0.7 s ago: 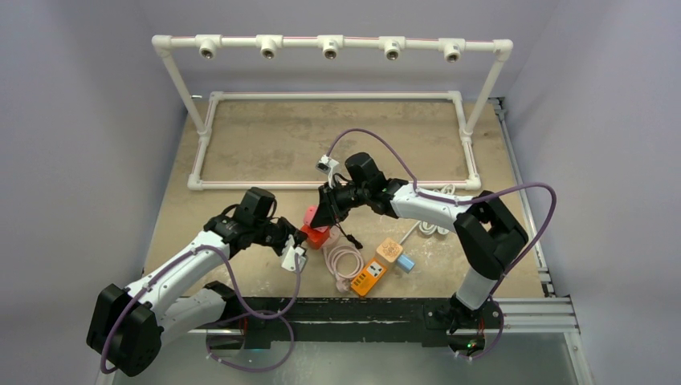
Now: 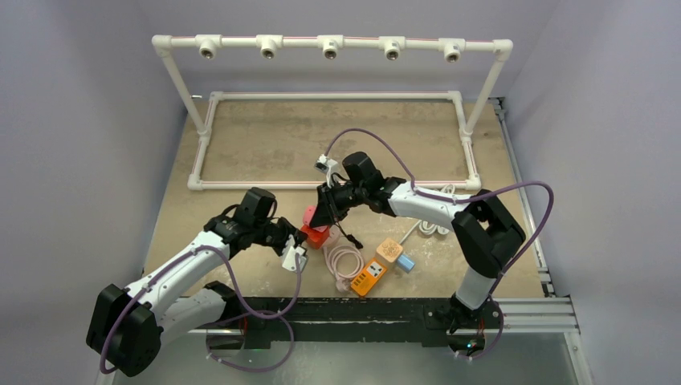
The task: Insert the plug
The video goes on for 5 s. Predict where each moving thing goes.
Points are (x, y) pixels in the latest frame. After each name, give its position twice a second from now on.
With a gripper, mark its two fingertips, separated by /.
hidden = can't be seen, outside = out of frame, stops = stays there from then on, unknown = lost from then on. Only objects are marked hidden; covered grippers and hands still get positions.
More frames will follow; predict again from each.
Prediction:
red cube socket: (315, 233) (315, 233) (315, 233) (315, 233) (315, 233) (315, 233) (318, 229) (324, 224) (329, 218) stops
pink plug adapter: (317, 219) (317, 219) (317, 219) (317, 219) (317, 219) (316, 220) (319, 216) (324, 211) (331, 206) stops
short black cable: (347, 235) (347, 235) (347, 235) (347, 235) (347, 235) (347, 234) (350, 231) (354, 229) (359, 227) stops
robot's right gripper: (312, 225)/(313, 224) (312, 225)/(314, 224) (312, 226)/(314, 224) (312, 227)/(314, 225) (312, 227)/(314, 225) (311, 227)/(313, 225) (309, 225)/(318, 219) (313, 224)/(324, 216) (314, 223)/(334, 207) (326, 211)/(346, 198) (326, 207)/(332, 203)

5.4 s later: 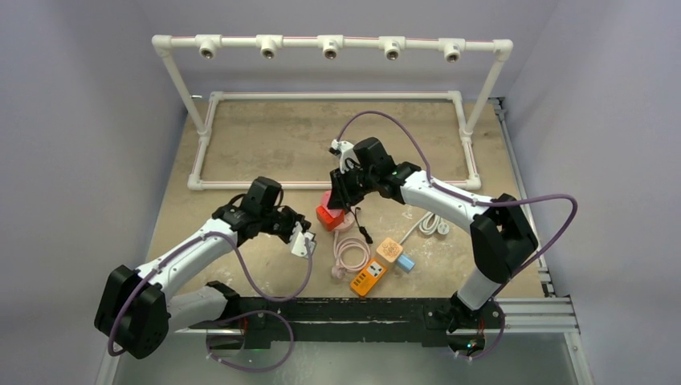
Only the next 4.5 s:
robot's left gripper: (311, 227)/(311, 227) (317, 219)/(317, 219) (321, 219)/(321, 219) (321, 219)/(321, 219) (319, 207)/(313, 223) (274, 160)/(286, 189) (241, 172)/(266, 181) (235, 174)/(259, 177) (244, 182)/(271, 187) (241, 181)/(268, 186)
robot's right gripper: (328, 207)/(332, 204) (329, 205)/(332, 203) (327, 205)/(330, 203) (327, 205)/(330, 204) (323, 208)/(345, 195) (378, 162)/(403, 157) (428, 166)/(455, 172) (444, 163)/(471, 171) stops

